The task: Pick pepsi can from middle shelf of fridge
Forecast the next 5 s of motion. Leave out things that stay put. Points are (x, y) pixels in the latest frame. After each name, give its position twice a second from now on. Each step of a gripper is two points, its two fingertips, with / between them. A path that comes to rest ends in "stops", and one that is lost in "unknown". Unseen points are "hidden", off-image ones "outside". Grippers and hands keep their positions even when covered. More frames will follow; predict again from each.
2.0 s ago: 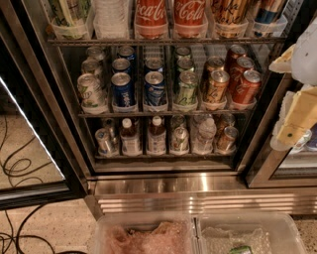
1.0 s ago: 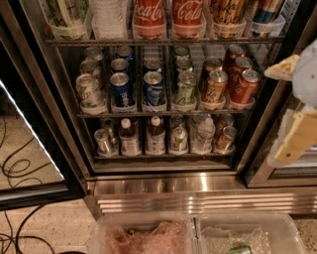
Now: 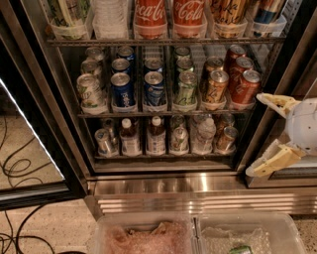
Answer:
robot gripper: (247, 172)/(257, 96) (239, 170)/(254, 95) (227, 167)/(251, 94) (213, 163)/(248, 94) (199, 159)/(244, 93) (186, 162)/(231, 100) (176, 163)/(221, 102) (169, 166)/(215, 108) (157, 171)/(203, 117) (144, 163)/(188, 111) (140, 160)/(184, 110)

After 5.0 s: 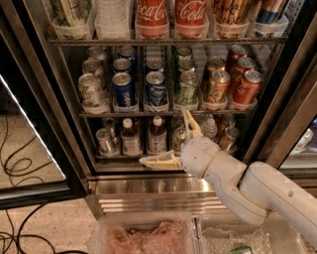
robot gripper: (140, 160)/(184, 110) (138, 159)/(180, 109) (134, 154)/(176, 104) (132, 147)/(172, 98) (131, 142)/(173, 94) (131, 132)/(172, 86) (130, 129)/(173, 83) (129, 126)/(173, 83) (128, 124)/(172, 81) (127, 123)/(172, 80) (126, 122)/(170, 81)

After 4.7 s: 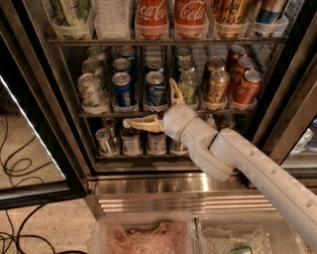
blue pepsi can: (155, 90) (155, 90) (155, 90) (155, 90) (155, 90) (155, 90) (153, 90) (151, 90) (153, 90) (152, 87) (152, 84)
robot gripper: (127, 122)/(171, 79) (126, 122)/(170, 81) (126, 121)/(170, 81) (127, 118)/(171, 79) (123, 116)/(168, 79) (126, 113)/(168, 80) (133, 104)/(165, 81) (139, 96)/(163, 81) (140, 95)/(164, 82) (139, 92)/(164, 78) (138, 89)/(163, 74)

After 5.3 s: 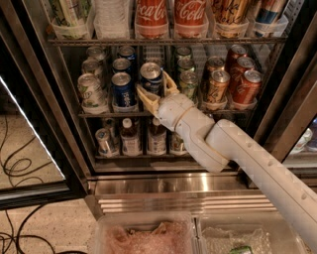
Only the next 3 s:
blue pepsi can: (152, 82) (156, 87) (160, 91) (163, 118) (161, 132) (156, 141) (151, 149)
robot gripper: (137, 87)/(163, 72) (142, 93)/(167, 76) (147, 98)/(171, 80) (148, 125)/(172, 103) (145, 141)/(170, 117) (140, 151)/(165, 125) (135, 162)/(160, 134)

